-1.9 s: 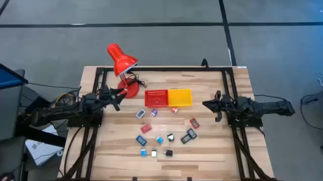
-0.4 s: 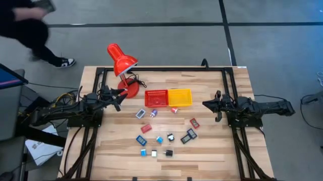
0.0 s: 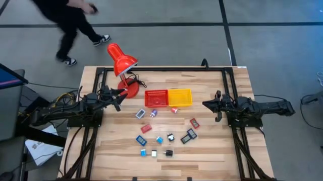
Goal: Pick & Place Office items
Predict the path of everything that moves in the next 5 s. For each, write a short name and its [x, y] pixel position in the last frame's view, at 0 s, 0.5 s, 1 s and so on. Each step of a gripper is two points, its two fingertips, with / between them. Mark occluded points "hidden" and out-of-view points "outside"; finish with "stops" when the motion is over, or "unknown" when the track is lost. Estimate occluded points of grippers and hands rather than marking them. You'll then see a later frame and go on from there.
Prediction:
robot's right gripper: [202, 103]/[202, 102] [202, 103]/[202, 102] [206, 96]/[206, 95] [207, 96]/[207, 95] [208, 95]/[208, 92] [209, 94]/[209, 87] [198, 99]/[204, 93] [191, 120]/[197, 114] [190, 126]/[196, 120] [189, 126]/[195, 120] [190, 123]/[196, 118]

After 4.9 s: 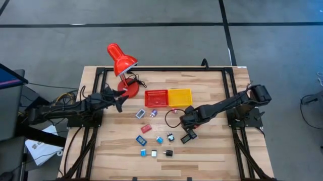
red rectangular stamp: [194, 123] [196, 123] [196, 123] hidden hidden hidden hidden hidden hidden [195, 112] [185, 99]
robot's right gripper: [190, 123]/[196, 118] [191, 124]/[197, 119] [192, 123]/[199, 118] [194, 122]/[201, 117] [194, 122]/[200, 116] [195, 122]/[202, 117] [195, 123]/[199, 119] [196, 122]/[198, 120] [197, 122]/[198, 121] [189, 110]/[191, 109] [179, 90]/[181, 89]

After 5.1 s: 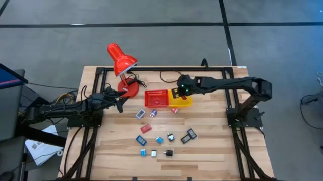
robot's right gripper: [178, 91]/[180, 91] [178, 96]/[180, 95] [178, 97]/[181, 97] [178, 98]/[181, 97] [178, 98]/[181, 96] [178, 98]/[181, 96] [173, 95]/[179, 92] [176, 99]/[179, 93] [177, 100]/[181, 95] [179, 100]/[183, 95] [183, 99]/[187, 94]

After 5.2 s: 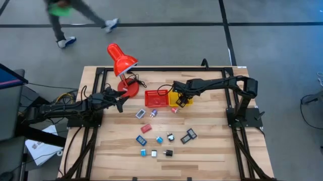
robot's right gripper: [184, 98]/[188, 93] [182, 98]/[186, 93] [185, 104]/[189, 99] [194, 118]/[201, 112] [191, 133]/[200, 128] [185, 137]/[193, 132] [187, 135]/[196, 131] stops

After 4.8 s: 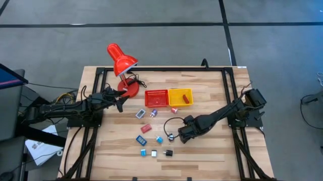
robot's right gripper: [187, 134]/[195, 130] [186, 135]/[194, 131] [187, 135]/[193, 132] [188, 134]/[191, 133] [187, 133]/[191, 131] [186, 130]/[192, 127] [186, 130]/[192, 127] [187, 125]/[188, 124] [184, 93]/[184, 91] [178, 89]/[177, 88] [179, 94]/[178, 93]

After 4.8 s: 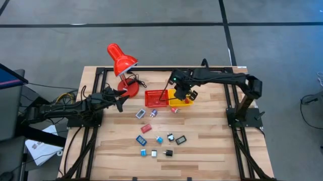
robot's right gripper: [179, 92]/[177, 91] [178, 94]/[176, 94] [177, 97]/[176, 96] [178, 97]/[176, 97] [180, 97]/[178, 97] [180, 98]/[179, 98] [182, 100]/[180, 99] [182, 99]/[180, 99] [183, 99]/[179, 98] [183, 98]/[178, 96] [179, 97]/[175, 95]

